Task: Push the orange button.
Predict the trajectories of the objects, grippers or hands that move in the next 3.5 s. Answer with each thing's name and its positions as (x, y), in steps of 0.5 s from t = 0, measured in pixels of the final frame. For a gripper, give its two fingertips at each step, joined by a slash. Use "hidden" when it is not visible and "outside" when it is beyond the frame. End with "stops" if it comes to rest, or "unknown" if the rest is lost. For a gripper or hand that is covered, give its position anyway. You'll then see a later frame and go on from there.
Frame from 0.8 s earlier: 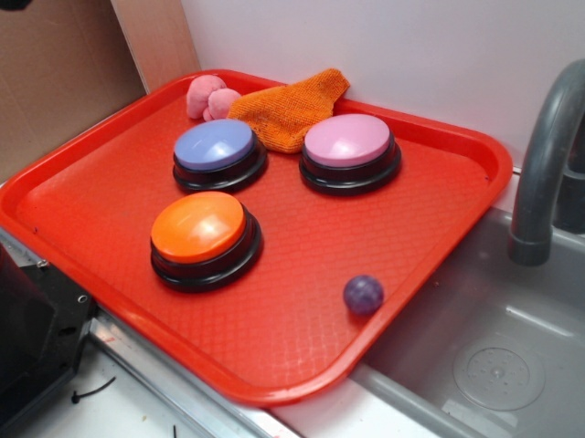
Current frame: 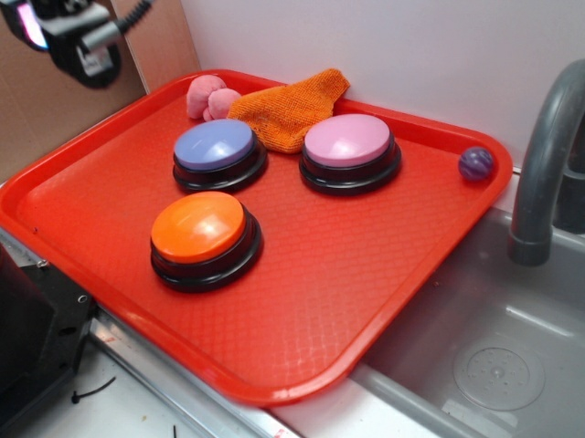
purple ball: (475, 164) (426, 139) (409, 135) stops
robot's right gripper: (60, 48)/(103, 73) (113, 120)/(151, 157) (128, 166)/(166, 200) (143, 198)/(179, 236) (153, 203)/(188, 242) (136, 140)/(177, 170) (113, 105)/(156, 131) (93, 81)/(137, 106)

